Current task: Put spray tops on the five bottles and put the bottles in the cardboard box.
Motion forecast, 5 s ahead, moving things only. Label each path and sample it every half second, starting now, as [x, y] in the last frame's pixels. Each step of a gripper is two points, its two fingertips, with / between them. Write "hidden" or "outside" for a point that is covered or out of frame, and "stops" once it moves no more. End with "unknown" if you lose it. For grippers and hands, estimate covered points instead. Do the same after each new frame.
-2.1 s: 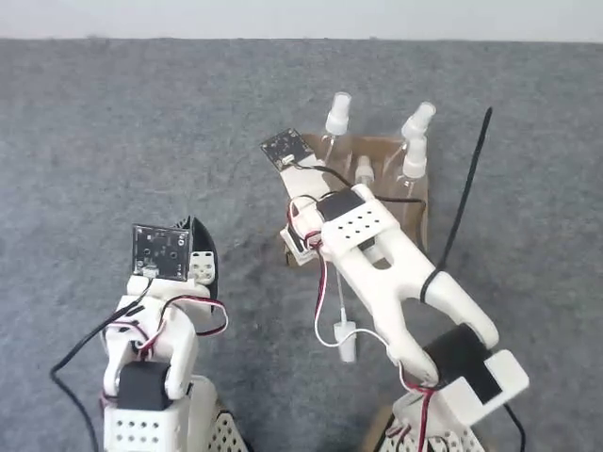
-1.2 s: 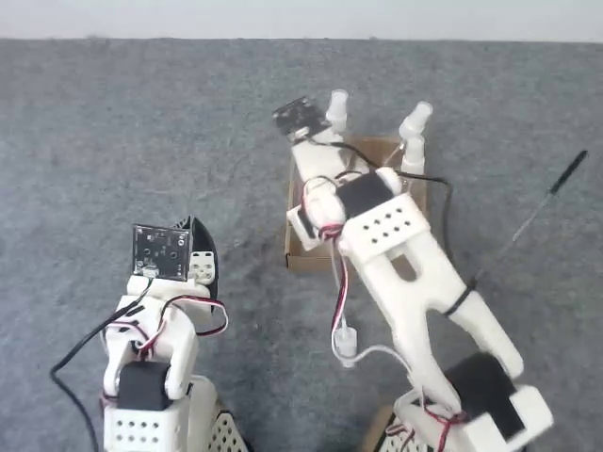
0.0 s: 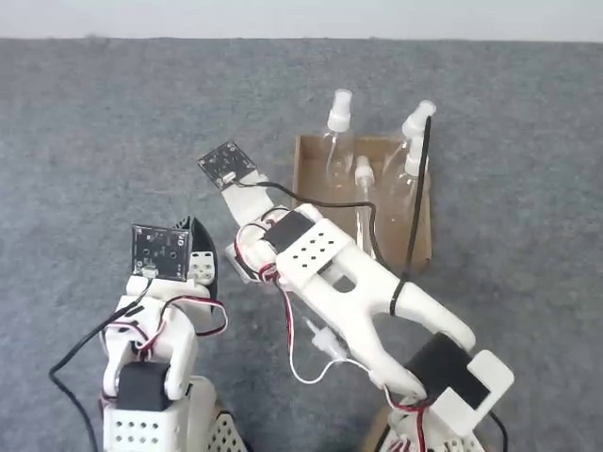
clear bottle with spray top: [339, 139] [339, 139] [339, 139] [339, 139] [339, 139] [339, 139] [336, 140] [334, 140] [328, 146] stops
clear plastic bottle: [367, 224] hidden hidden hidden hidden hidden [367, 224] [367, 224] [367, 228] [370, 224] [376, 201]
right gripper: [253, 266]/[276, 250] [287, 246]/[318, 232] [322, 225]/[360, 214] [338, 230]/[373, 220] [344, 231]/[378, 221] [347, 232]/[381, 222] [350, 235]/[383, 225] [351, 232]/[383, 224] [353, 232]/[381, 225] [359, 227]/[387, 220] [361, 213]/[394, 206]

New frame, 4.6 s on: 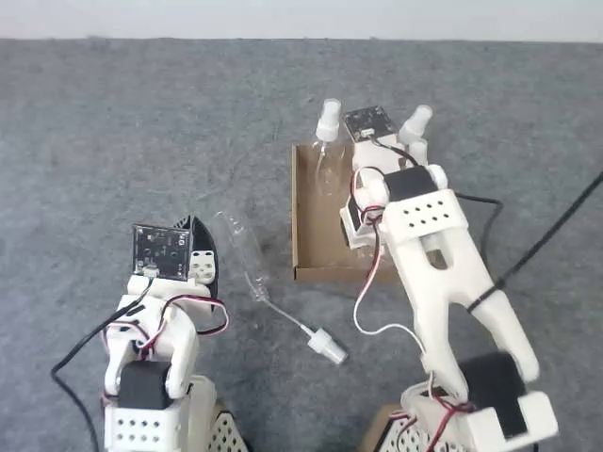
clear plastic bottle: [371, 222] [377, 195] [382, 168] [393, 148] [429, 156] [465, 163] [509, 184] [547, 209] hidden hidden hidden
white spray top with tube: hidden hidden hidden [387, 73] [414, 79] [441, 86] [471, 113] [496, 146] stops
right gripper: [361, 225]/[388, 218] [361, 211]/[395, 203] [361, 196]/[402, 188] [368, 184]/[415, 176] [404, 182]/[454, 174] [440, 180]/[493, 172] [482, 195]/[534, 193] [509, 225]/[557, 230] [461, 273]/[500, 271] [440, 296]/[496, 285] [452, 288]/[530, 269]

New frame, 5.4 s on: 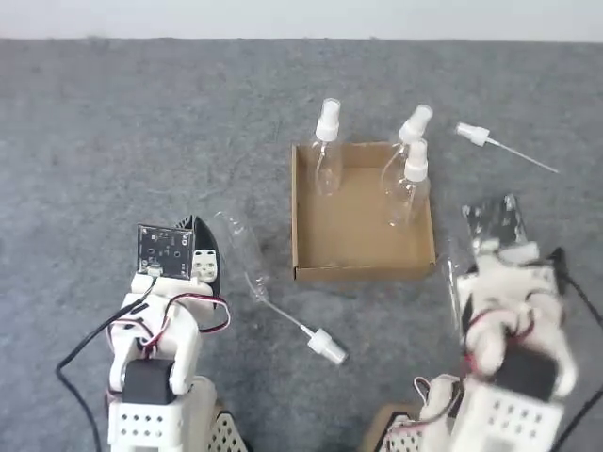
right gripper: [468, 275]/[560, 250] [502, 224]/[575, 205] [515, 190]/[580, 173] [513, 176]/[576, 156] [513, 171]/[566, 153] [518, 178]/[538, 171] [518, 179]/[531, 175] [501, 164]/[533, 155] [481, 154]/[528, 133] [470, 153]/[519, 123] [482, 156]/[515, 141]

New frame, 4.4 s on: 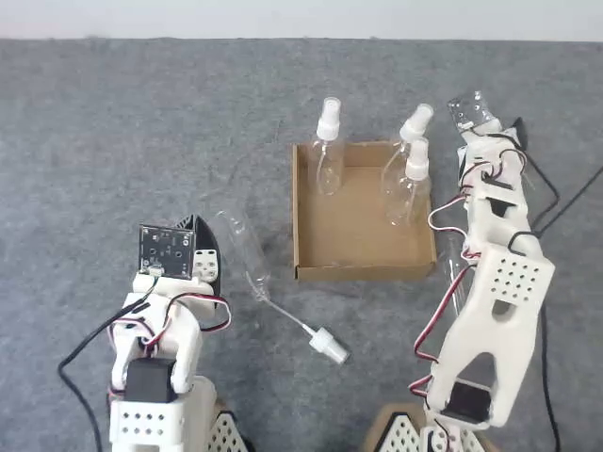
white spray top with tube: hidden hidden [498, 164] [502, 177] [501, 177] [499, 178] [498, 178] hidden hidden hidden [232, 260]
left gripper: [191, 215]/[197, 216] [192, 216]/[197, 217] [192, 217]/[198, 218] [192, 217]/[198, 218] [192, 217]/[198, 218] [192, 217]/[198, 218] [192, 217]/[198, 218] [192, 217]/[197, 218] [181, 217]/[187, 217] [136, 216]/[142, 216] [90, 215]/[98, 215]
right gripper: [467, 153]/[519, 120] [479, 156]/[516, 137] [495, 162]/[517, 156] [517, 175]/[532, 172] [508, 173]/[523, 170] [498, 172]/[514, 167] [499, 170]/[515, 166] [531, 170]/[547, 166] [509, 176]/[526, 172] [392, 215]/[408, 208] [275, 255]/[291, 244]

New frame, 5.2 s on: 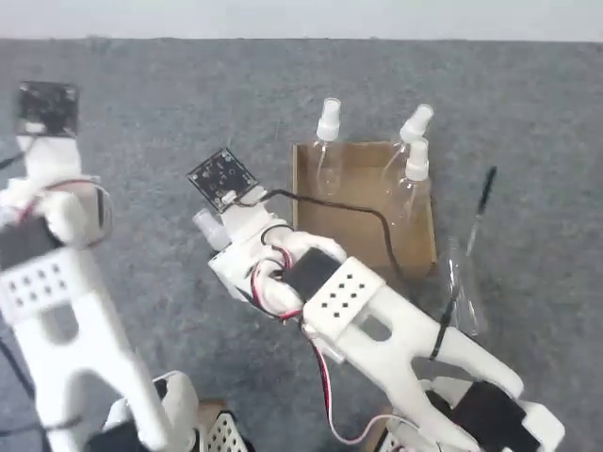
clear plastic bottle: [462, 287] [462, 287] [462, 287] [462, 287] hidden [462, 287] [471, 287] [495, 287] [515, 290] [530, 293] [530, 293]
white spray top with tube: [232, 260] [222, 294] [220, 300] [220, 300] [220, 300] [220, 300] [219, 302] [216, 306] [217, 305] [217, 305] [209, 318]
left gripper: [72, 215]/[80, 215] [83, 212]/[91, 212] [87, 218]/[95, 218] [106, 243]/[115, 243] [154, 258]/[171, 260] [171, 264]/[207, 268] [174, 268]/[210, 270] [176, 274]/[209, 273] [172, 268]/[207, 267] [172, 266]/[207, 265] [194, 280]/[217, 281]
right gripper: [228, 270]/[244, 258] [218, 295]/[231, 284] [225, 296]/[256, 277] [291, 276]/[327, 256] [415, 273]/[454, 261] [455, 272]/[490, 264] [462, 274]/[495, 267] [481, 277]/[513, 271] [500, 281]/[532, 276] [515, 283]/[546, 281] [515, 283]/[546, 281]

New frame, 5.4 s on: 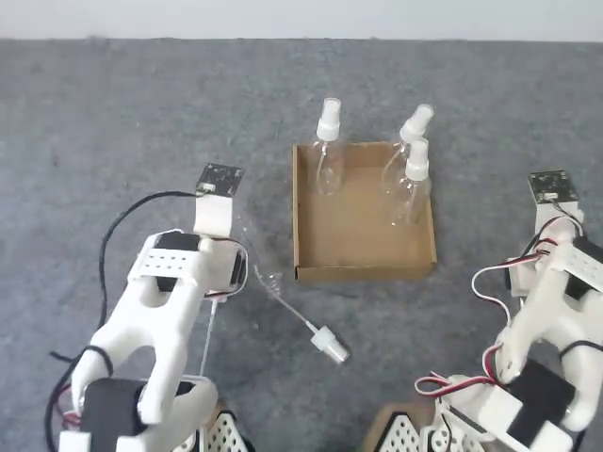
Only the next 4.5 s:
white spray top with tube: [211, 318] hidden hidden [179, 262] [179, 268] [171, 259] [180, 271] [185, 280] [185, 281] [179, 277]
left gripper: [210, 280]/[227, 282] [195, 274]/[212, 276] [180, 268]/[197, 270] [178, 239]/[195, 242] [181, 236]/[197, 239] [173, 226]/[190, 228] [179, 229]/[196, 232] [184, 233]/[201, 235] [184, 233]/[201, 235] [178, 214]/[196, 217]
right gripper: [515, 283]/[546, 281] [515, 283]/[546, 281] [515, 283]/[546, 281] [515, 283]/[546, 281] [515, 283]/[546, 281] [515, 283]/[546, 281] [513, 274]/[546, 270] [505, 273]/[546, 265] [495, 279]/[541, 267] [475, 251]/[525, 239]

